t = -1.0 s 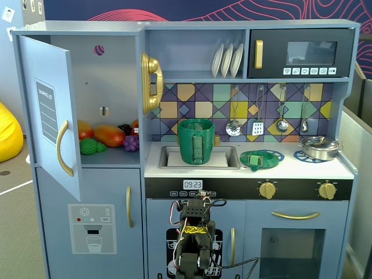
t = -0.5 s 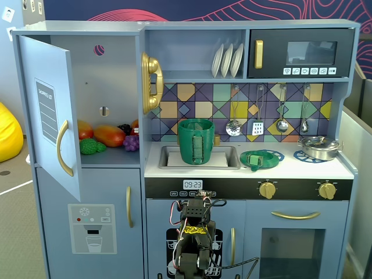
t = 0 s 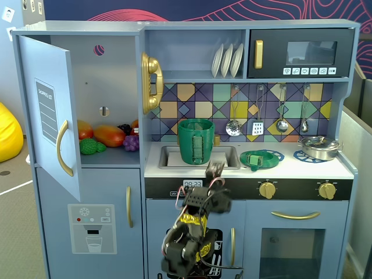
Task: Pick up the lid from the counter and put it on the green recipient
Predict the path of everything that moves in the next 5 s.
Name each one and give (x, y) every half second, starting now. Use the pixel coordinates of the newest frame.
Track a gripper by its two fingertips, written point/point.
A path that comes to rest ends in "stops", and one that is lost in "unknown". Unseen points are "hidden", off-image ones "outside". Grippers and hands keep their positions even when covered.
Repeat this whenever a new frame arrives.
green round lid: (259, 160) (259, 160) (259, 160) (259, 160) (258, 156) (255, 138) (231, 117) (206, 114) (200, 117) (196, 119) (196, 121)
black robot gripper: (223, 187)/(218, 186) (255, 165)/(237, 161) (267, 166)/(248, 163) (263, 162)/(251, 160) (257, 156)/(249, 156) (254, 139)/(245, 139) (234, 119)/(224, 117) (210, 115)/(201, 115) (206, 118)/(196, 118) (203, 120)/(193, 120) (204, 118)/(193, 119)

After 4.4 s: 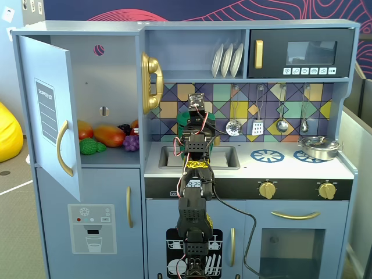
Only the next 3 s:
black robot gripper: (203, 120)/(194, 120) (204, 118)/(193, 119) (205, 117)/(193, 118) (205, 127)/(193, 127) (202, 166)/(195, 166) (200, 199)/(195, 199) (200, 208)/(196, 208)

